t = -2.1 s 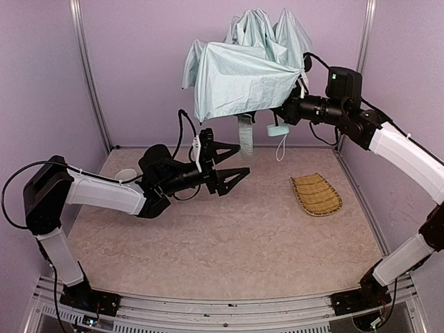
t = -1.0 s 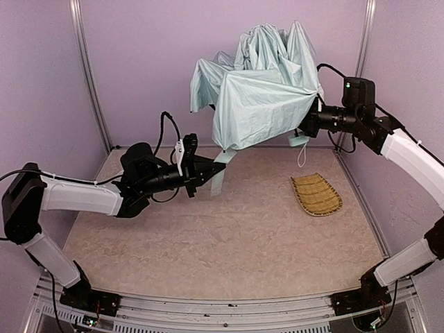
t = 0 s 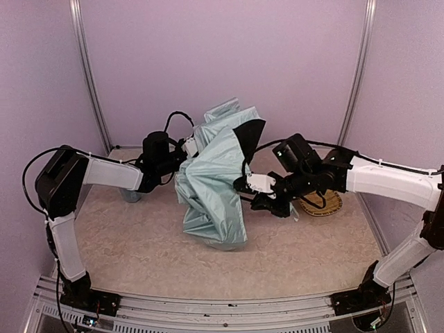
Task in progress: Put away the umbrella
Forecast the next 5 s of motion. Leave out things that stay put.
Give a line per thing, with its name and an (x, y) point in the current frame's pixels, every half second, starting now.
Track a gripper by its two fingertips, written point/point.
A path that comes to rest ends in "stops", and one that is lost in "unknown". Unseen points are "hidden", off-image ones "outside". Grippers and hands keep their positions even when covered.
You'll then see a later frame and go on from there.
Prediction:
mint green folding umbrella: (217, 176) (208, 231) (209, 234) (211, 237) (217, 219) (221, 181) (225, 184) (232, 187) (228, 202) (228, 205) (228, 205)
robot's left gripper: (210, 149)/(210, 149) (220, 158)/(220, 158) (210, 130)/(224, 147) (169, 121)/(191, 131) (201, 167)/(217, 186) (187, 159)/(208, 176) (202, 178)/(212, 187) (212, 188)/(221, 199) (196, 213)/(211, 237) (196, 195)/(210, 219) (191, 190)/(209, 195)
robot's right gripper: (252, 208)/(252, 206) (253, 259)/(253, 258) (250, 259)/(250, 258) (249, 261)/(249, 260) (254, 241)/(254, 240) (258, 188)/(258, 186) (259, 189)/(260, 188) (265, 199)/(265, 198) (258, 221)/(259, 217) (254, 231)/(260, 204) (278, 199)/(298, 192)

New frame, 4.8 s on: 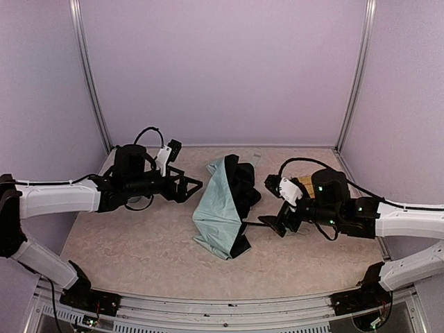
robot's left gripper: (184, 174)/(202, 184) (195, 206)/(212, 209) (209, 218)/(216, 220) (217, 211)/(223, 210) (221, 199)/(227, 198) (217, 208)/(228, 211) (191, 169)/(205, 178) (189, 174)/(200, 173) (199, 171)/(204, 171) (215, 170)/(215, 171) (217, 178)/(217, 179)
robot's right gripper: (260, 217)/(276, 190) (279, 219)/(297, 219) (274, 222)/(281, 222) (252, 210)/(258, 211) (244, 207)/(255, 208) (245, 159)/(260, 159) (225, 149)/(238, 149) (218, 167)/(227, 167) (215, 169)/(215, 169) (226, 178)/(226, 178) (260, 188)/(260, 188)

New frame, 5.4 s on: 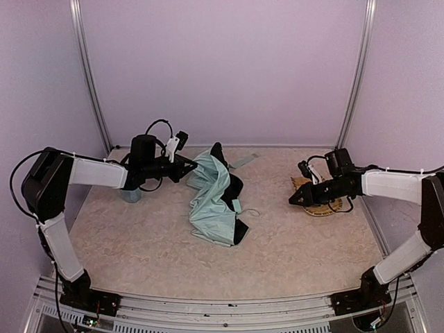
mint green folding umbrella: (216, 197) (219, 196) (220, 195) (223, 193) (221, 194) (225, 199) (230, 204) (235, 206) stops
robot's left gripper: (196, 165)/(197, 165) (206, 163)/(207, 164) (207, 162)/(207, 163) (202, 164)/(202, 165) (202, 165)/(202, 165) (207, 173)/(207, 174) (218, 199)/(218, 199) (216, 208)/(216, 208) (204, 195)/(210, 202) (227, 186)/(232, 192) (228, 185)/(228, 185)
robot's right gripper: (290, 200)/(294, 201) (237, 147)/(256, 141) (239, 167)/(246, 165) (269, 165)/(272, 164) (242, 181)/(246, 175) (232, 186)/(232, 186) (232, 162)/(232, 162) (232, 181)/(232, 181) (232, 192)/(232, 192) (230, 178)/(230, 178) (245, 168)/(252, 168)

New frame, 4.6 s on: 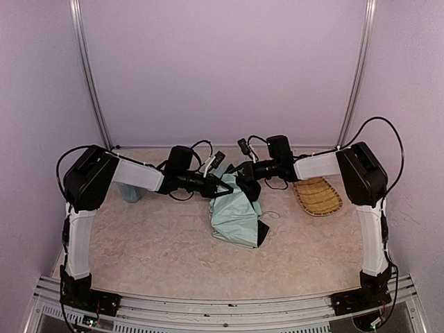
mint green folding umbrella: (236, 207) (236, 206) (236, 205) (236, 206) (237, 205) (239, 204) (251, 187) (258, 155) (247, 158) (229, 193) (225, 207)
robot's left gripper: (230, 188)/(232, 190) (227, 185)/(227, 185) (225, 191)/(225, 191) (225, 192)/(225, 192) (220, 186)/(226, 188) (194, 171)/(205, 172) (192, 172)/(205, 174) (190, 172)/(204, 174) (184, 170)/(199, 172) (180, 165)/(195, 168) (186, 177)/(198, 190)
robot's right gripper: (230, 174)/(230, 174) (256, 177)/(264, 177) (237, 182)/(244, 163) (233, 219)/(231, 197) (232, 218)/(230, 201) (232, 214)/(231, 208) (245, 187)/(247, 182) (268, 100)/(268, 100) (228, 198)/(228, 197) (217, 218)/(218, 218) (220, 232)/(220, 231)

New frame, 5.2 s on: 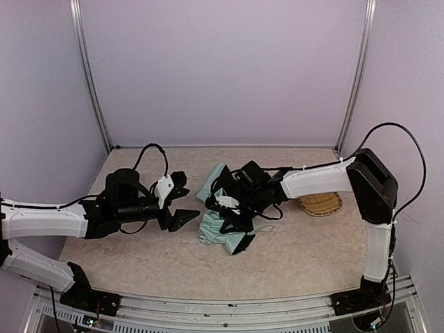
robot's left gripper: (189, 192)/(199, 212) (207, 213)/(214, 231) (213, 210)/(218, 225) (213, 209)/(219, 222) (213, 210)/(218, 222) (206, 194)/(211, 209) (218, 181)/(224, 188) (205, 178)/(211, 195) (182, 182)/(195, 191) (192, 192)/(202, 196) (197, 198)/(203, 200)
robot's right gripper: (222, 233)/(222, 231) (226, 237)/(225, 229) (235, 218)/(235, 208) (219, 200)/(222, 197) (241, 205)/(241, 205) (256, 221)/(256, 221) (256, 226)/(256, 226) (255, 221)/(260, 220) (265, 157)/(278, 151) (201, 200)/(210, 190) (205, 202)/(213, 194)

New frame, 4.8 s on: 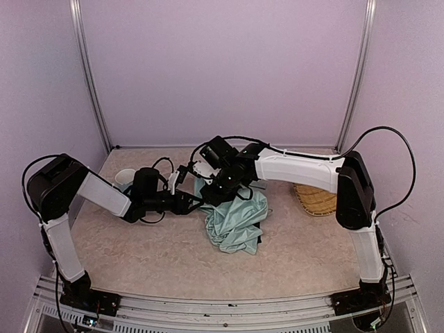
mint green folding umbrella: (232, 210) (233, 211) (232, 207) (233, 203) (235, 202) (237, 200) (241, 202) (243, 207) (243, 210) (242, 211) (234, 211)
robot's left gripper: (196, 199)/(203, 201) (200, 199)/(203, 200) (201, 197)/(202, 197) (193, 189)/(203, 197) (203, 188)/(212, 204) (217, 199)/(222, 207) (222, 213)/(223, 216) (227, 222)/(227, 226) (213, 196)/(218, 216) (243, 180)/(250, 200) (234, 181)/(234, 181)
robot's right gripper: (205, 201)/(213, 193) (205, 212)/(213, 202) (210, 204)/(210, 204) (223, 176)/(223, 176) (224, 173)/(224, 173) (226, 164)/(226, 164) (254, 158)/(254, 158) (229, 153)/(229, 153) (233, 178)/(233, 178) (232, 182)/(232, 182) (238, 197)/(238, 197)

